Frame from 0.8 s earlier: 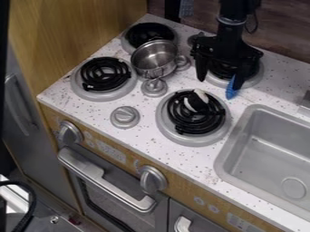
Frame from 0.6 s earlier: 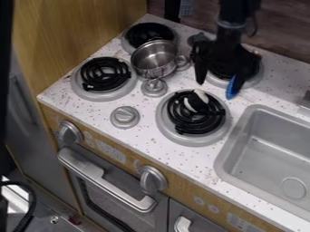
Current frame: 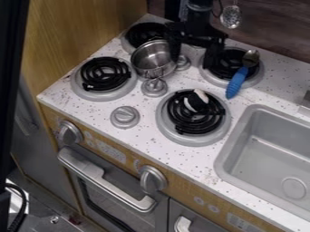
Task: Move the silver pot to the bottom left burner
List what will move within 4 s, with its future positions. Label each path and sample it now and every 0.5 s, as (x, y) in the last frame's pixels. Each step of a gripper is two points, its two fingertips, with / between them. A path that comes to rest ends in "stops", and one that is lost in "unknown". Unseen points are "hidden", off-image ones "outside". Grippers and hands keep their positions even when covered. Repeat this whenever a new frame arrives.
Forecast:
silver pot: (155, 60) (155, 60) (155, 60) (155, 60) (139, 56) (120, 51) (105, 62) (101, 67) (102, 65)
black robot gripper: (174, 60)/(206, 68) (163, 59)/(192, 64) (161, 68)/(186, 72) (167, 71)/(180, 74) (155, 66)/(164, 69) (138, 60)/(146, 64) (124, 70)/(131, 74) (116, 66)/(130, 71) (112, 51)/(137, 57)

